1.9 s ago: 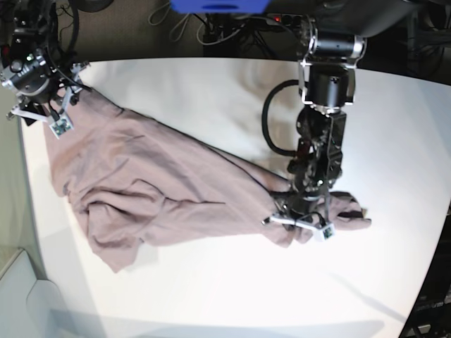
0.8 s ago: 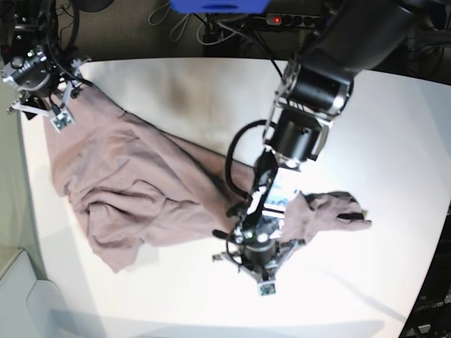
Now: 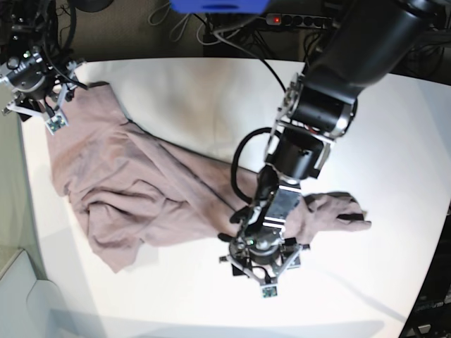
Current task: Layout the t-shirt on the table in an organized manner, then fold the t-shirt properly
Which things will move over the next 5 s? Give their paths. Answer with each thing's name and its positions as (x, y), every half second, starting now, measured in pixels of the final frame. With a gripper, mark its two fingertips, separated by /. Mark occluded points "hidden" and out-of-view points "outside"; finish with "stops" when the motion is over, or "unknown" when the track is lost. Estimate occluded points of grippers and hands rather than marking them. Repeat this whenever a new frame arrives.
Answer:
mauve t-shirt: (161, 187) (161, 187) (161, 187) (161, 187) (161, 187) (162, 188) (168, 187) (194, 171) (202, 164) (203, 161) (204, 160)
robot's left gripper: (277, 271)/(251, 274) (300, 257)/(280, 263) (283, 268)/(262, 271) (277, 244)/(256, 246) (263, 243)/(257, 244) (260, 271)/(259, 271) (296, 203)/(295, 204) (310, 111)/(309, 111) (310, 83)/(292, 88) (335, 140)/(318, 148) (307, 168)/(288, 176)
robot's right gripper: (70, 98)/(47, 111) (70, 98)/(48, 111) (71, 98)/(48, 111) (71, 98)/(48, 111) (71, 98)/(48, 111) (48, 110)/(25, 121) (50, 106)/(27, 116) (64, 107)/(41, 118) (74, 107)/(51, 119) (77, 106)/(54, 117) (80, 106)/(57, 118)

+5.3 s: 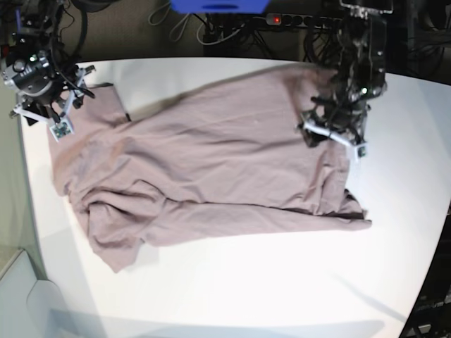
mauve t-shirt: (204, 159) (210, 153) (210, 153) (210, 153) (210, 153) (210, 153) (210, 153) (210, 153) (212, 149) (218, 137) (218, 137)
robot's left gripper: (328, 136)/(309, 142) (356, 136)/(335, 141) (381, 194)/(365, 206) (380, 197)/(366, 210) (366, 211)/(350, 222) (364, 238)/(347, 248) (354, 262)/(336, 272) (303, 184)/(284, 191) (334, 169)/(316, 175) (371, 196)/(353, 204) (350, 183)/(332, 190)
robot's right gripper: (79, 106)/(56, 117) (80, 116)/(56, 127) (79, 112)/(56, 124) (79, 107)/(56, 118) (79, 107)/(55, 118) (77, 104)/(54, 116) (72, 126)/(49, 138) (93, 155)/(72, 167) (111, 132)/(91, 144) (136, 94)/(116, 113) (120, 149)/(100, 165)

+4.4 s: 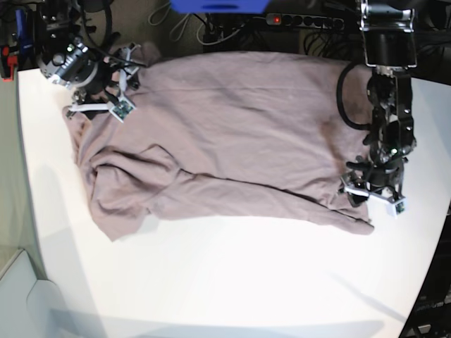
robot's left gripper: (370, 196)/(352, 204) (354, 193)/(336, 201) (349, 159)/(331, 166) (355, 155)/(337, 162) (357, 152)/(339, 159) (358, 145)/(341, 152) (357, 140)/(339, 147) (356, 140)/(338, 147) (363, 109)/(343, 114) (385, 119)/(366, 124) (386, 124)/(369, 131)
robot's right gripper: (135, 89)/(115, 108) (122, 142)/(101, 159) (129, 152)/(109, 166) (124, 161)/(120, 164) (110, 235)/(106, 237) (154, 287)/(151, 289) (152, 249)/(149, 251) (143, 175)/(140, 178) (147, 129)/(144, 132) (143, 105)/(140, 109) (134, 134)/(130, 137)

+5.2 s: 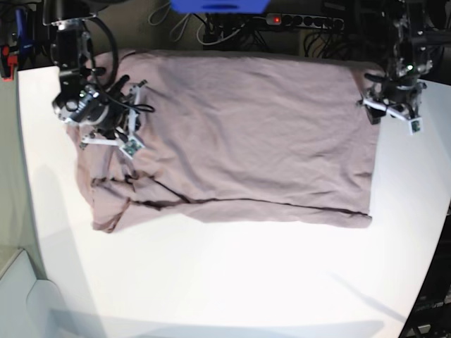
mauve t-shirt: (221, 133) (225, 131) (225, 131) (227, 129) (228, 127) (228, 127) (228, 127) (228, 127) (227, 130) (224, 134) (224, 135)
robot's left gripper: (388, 114)/(370, 119) (372, 153)/(361, 155) (340, 163)/(340, 163) (378, 137)/(378, 137) (375, 147)/(374, 147) (355, 151)/(355, 151) (356, 150)/(356, 150) (357, 150)/(356, 150) (357, 150)/(356, 150) (357, 149)/(357, 150) (357, 146)/(357, 146)
robot's right gripper: (139, 125)/(136, 128) (164, 113)/(160, 116) (128, 131)/(124, 134) (129, 113)/(125, 115) (131, 115)/(127, 118) (120, 165)/(117, 167) (144, 183)/(127, 200) (162, 185)/(144, 203) (156, 193)/(147, 201) (157, 245)/(154, 248) (180, 284)/(177, 286)

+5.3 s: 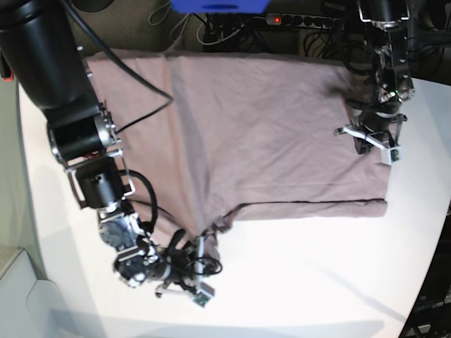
robot's left gripper: (358, 145)/(358, 145) (358, 142)/(358, 142) (359, 139)/(358, 139) (361, 132)/(360, 132) (380, 159)/(380, 159) (375, 173)/(375, 173) (378, 173)/(357, 184) (382, 185)/(365, 200) (381, 190)/(365, 206) (384, 231)/(370, 249) (388, 224)/(370, 240)
robot's right gripper: (212, 269)/(209, 272) (216, 260)/(210, 267) (215, 221)/(200, 245) (237, 193)/(222, 218) (256, 163)/(240, 187) (264, 108)/(248, 132) (262, 97)/(246, 120) (264, 94)/(248, 116) (262, 94)/(248, 113) (258, 88)/(245, 106) (258, 89)/(244, 107)

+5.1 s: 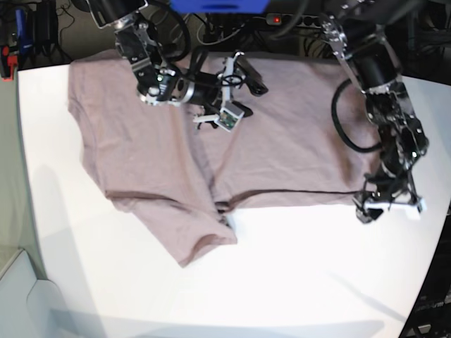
mauve t-shirt: (224, 133) (225, 133) (225, 134) (226, 134) (227, 134) (228, 135) (230, 136) (233, 137) (234, 138) (230, 144) (226, 149)
robot's left gripper: (381, 207)/(363, 223) (367, 200)/(355, 219) (398, 253)/(386, 273) (381, 209)/(368, 226) (359, 183)/(358, 184) (365, 176)/(365, 176) (382, 177)/(381, 177) (386, 179)/(386, 179) (385, 173)/(385, 173) (379, 168)/(379, 168) (344, 216)/(344, 216)
robot's right gripper: (258, 89)/(244, 108) (258, 89)/(244, 108) (257, 89)/(244, 107) (253, 96)/(240, 116) (213, 139)/(199, 161) (152, 206)/(150, 208) (152, 203)/(151, 203) (135, 223)/(135, 223) (147, 195)/(147, 195) (153, 191)/(153, 191) (110, 219)/(109, 219)

